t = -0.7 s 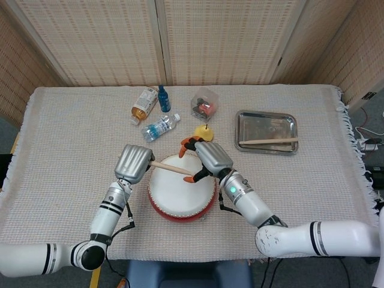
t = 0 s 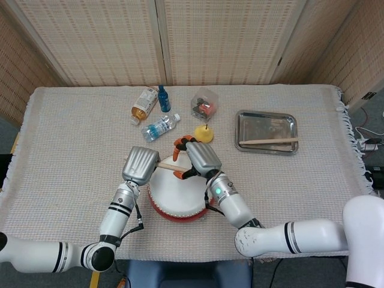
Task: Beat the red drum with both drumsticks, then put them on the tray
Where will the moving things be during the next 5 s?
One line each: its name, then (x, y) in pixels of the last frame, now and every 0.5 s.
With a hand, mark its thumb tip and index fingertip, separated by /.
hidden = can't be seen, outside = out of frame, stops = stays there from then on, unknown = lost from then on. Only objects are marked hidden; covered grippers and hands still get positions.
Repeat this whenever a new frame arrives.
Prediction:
wooden drumstick: (159, 165) (160, 166) (160, 166) (160, 166) (160, 165) (161, 164) (162, 164) (163, 162) (166, 160) (172, 157) (199, 150)
left robot hand: (155, 167)/(158, 160) (156, 167)/(160, 161) (157, 168)/(161, 161) (157, 168)/(162, 160) (157, 167)/(163, 153) (156, 166)/(166, 144) (155, 165)/(169, 137) (152, 164)/(167, 134) (145, 162)/(159, 131) (137, 162)/(149, 129) (126, 162)/(137, 128)
right robot hand: (174, 173)/(175, 160) (172, 173)/(173, 162) (169, 172)/(172, 165) (168, 172)/(172, 166) (168, 171)/(172, 165) (168, 169)/(172, 163) (169, 166)/(173, 161) (170, 164)/(174, 159) (174, 164)/(179, 159) (180, 162)/(185, 156) (206, 156)/(212, 150)

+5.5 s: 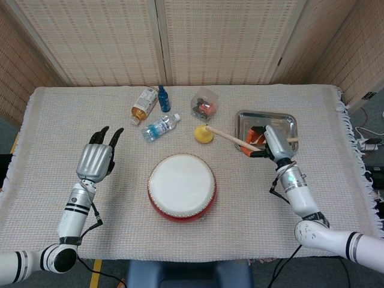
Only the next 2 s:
wooden drumstick: (236, 140) (259, 135) (267, 136) (271, 135) (272, 136)
left robot hand: (113, 162)/(122, 128) (111, 162)/(120, 128) (109, 163)/(117, 129) (103, 164)/(110, 129) (97, 164)/(102, 128)
right robot hand: (241, 148)/(247, 143) (263, 142)/(268, 137) (270, 140)/(274, 131) (277, 135)/(278, 118) (282, 133)/(283, 113)

